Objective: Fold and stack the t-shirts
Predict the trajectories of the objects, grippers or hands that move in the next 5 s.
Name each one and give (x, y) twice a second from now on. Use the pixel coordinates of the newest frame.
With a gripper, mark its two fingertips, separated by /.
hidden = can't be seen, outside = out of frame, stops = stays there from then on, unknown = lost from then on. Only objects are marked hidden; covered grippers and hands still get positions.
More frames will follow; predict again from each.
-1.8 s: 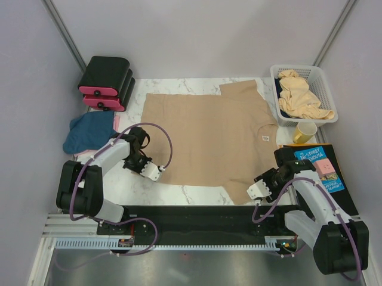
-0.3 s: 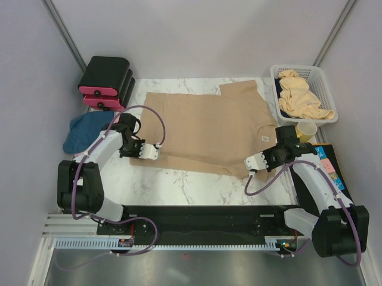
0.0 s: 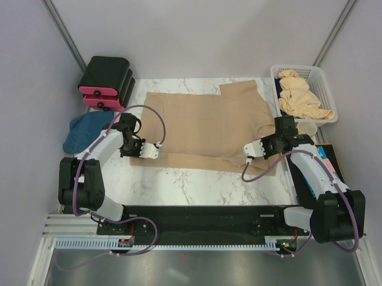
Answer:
tan t-shirt: (209, 130) (209, 127) (209, 125) (209, 124) (209, 124) (209, 124) (209, 124) (209, 124) (209, 125) (208, 134) (207, 143)
robot's left gripper: (132, 154)/(132, 154) (135, 143)/(135, 143) (136, 134)/(136, 134) (137, 135)/(137, 135) (136, 127)/(135, 139) (131, 109)/(133, 124) (141, 143)/(138, 161) (144, 135)/(140, 151) (142, 148)/(142, 148) (139, 159)/(139, 159) (137, 164)/(133, 177)
robot's right gripper: (267, 143)/(267, 143) (265, 127)/(265, 127) (263, 115)/(263, 115) (262, 110)/(262, 110) (261, 112)/(259, 103) (266, 114)/(267, 105) (267, 164)/(265, 155) (263, 167)/(262, 158) (262, 157)/(262, 157) (266, 169)/(266, 169) (273, 186)/(268, 177)

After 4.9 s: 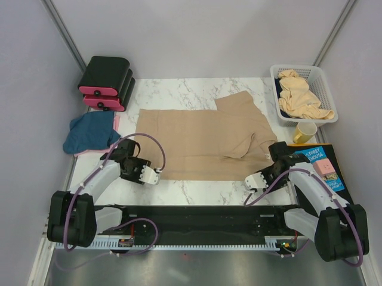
robot's left gripper: (137, 165)/(134, 175) (139, 134)/(136, 150) (140, 132)/(137, 149) (141, 138)/(137, 154) (142, 141)/(138, 156) (142, 141)/(138, 156) (144, 142)/(139, 157) (144, 143)/(140, 157) (145, 138)/(141, 152) (148, 137)/(144, 152) (149, 137)/(145, 151)
robot's right gripper: (272, 185)/(268, 177) (265, 161)/(261, 151) (249, 155)/(245, 145) (244, 157)/(238, 148) (238, 159)/(234, 154) (232, 149)/(232, 149) (225, 139)/(225, 139) (223, 139)/(219, 132) (234, 123)/(234, 123) (247, 143)/(247, 143) (251, 154)/(251, 154)

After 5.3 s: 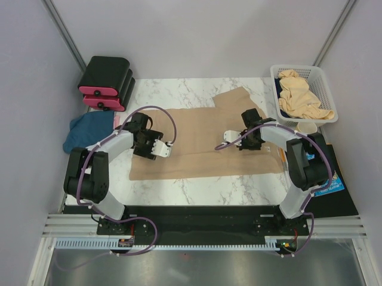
robot's left gripper: (151, 138)/(146, 152) (152, 135)/(148, 149) (154, 133)/(149, 147) (156, 133)/(151, 147) (153, 105)/(156, 123) (144, 98)/(154, 112) (155, 142)/(152, 161) (155, 154)/(149, 173) (153, 173)/(144, 191) (155, 170)/(147, 188) (156, 163)/(150, 179)
robot's right gripper: (252, 148)/(252, 148) (252, 136)/(252, 136) (262, 144)/(262, 144) (263, 153)/(263, 153) (260, 126)/(262, 118) (248, 113)/(252, 107) (258, 145)/(257, 133) (257, 172)/(254, 160) (257, 175)/(254, 164) (255, 171)/(253, 161) (255, 171)/(253, 161)

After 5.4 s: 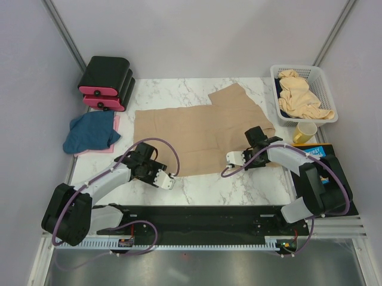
tan t-shirt: (206, 137) (207, 143) (207, 150) (206, 154) stops
robot's left gripper: (155, 167)/(151, 176) (149, 180)/(146, 185) (146, 186)/(144, 190) (148, 191)/(138, 207) (152, 173)/(143, 192) (156, 113)/(163, 130) (162, 83)/(174, 95) (155, 89)/(168, 100) (152, 102)/(162, 116) (151, 104)/(160, 118) (149, 108)/(156, 123)
robot's right gripper: (254, 164)/(254, 164) (255, 174)/(255, 174) (252, 184)/(252, 184) (256, 196)/(250, 186) (253, 186)/(246, 173) (235, 126)/(240, 112) (245, 73)/(262, 62) (242, 97)/(257, 90) (235, 99)/(247, 95) (239, 102)/(249, 100) (236, 101)/(243, 99)

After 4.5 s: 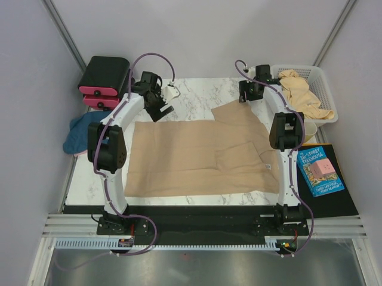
robot's left gripper: (151, 104)/(160, 118) (149, 108)/(156, 123) (145, 108)/(152, 122) (143, 110)/(149, 124) (140, 110)/(142, 124) (137, 113)/(138, 126) (137, 113)/(137, 126) (137, 123)/(137, 123) (137, 121)/(137, 121) (135, 113)/(135, 113) (135, 121)/(135, 121)
robot's right gripper: (239, 102)/(249, 100) (236, 101)/(243, 99) (235, 101)/(237, 100) (238, 101)/(238, 101) (237, 103)/(237, 103) (236, 104)/(236, 104) (234, 105)/(234, 105) (235, 106)/(235, 106) (237, 105)/(237, 105) (242, 83)/(242, 83) (248, 100)/(248, 100)

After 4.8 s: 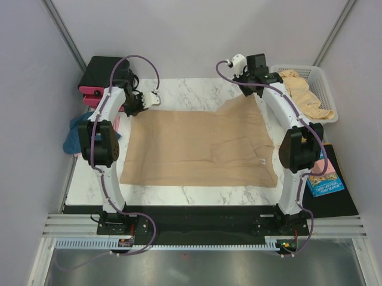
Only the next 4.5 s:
tan t-shirt: (202, 147) (201, 154) (199, 158) (198, 161) stops
robot's left gripper: (136, 115)/(136, 115) (132, 127)/(132, 127) (131, 130)/(131, 130) (129, 141)/(129, 141) (128, 145)/(128, 145) (128, 148)/(128, 148) (128, 150)/(128, 150) (126, 149)/(126, 159) (126, 138)/(127, 148) (131, 130)/(132, 140)
robot's right gripper: (244, 89)/(244, 89) (251, 105)/(251, 105) (249, 146)/(249, 146) (252, 151)/(252, 151) (248, 160)/(248, 160) (247, 164)/(247, 164) (248, 168)/(248, 168) (248, 175)/(247, 167) (245, 173)/(245, 164) (229, 151)/(231, 146)

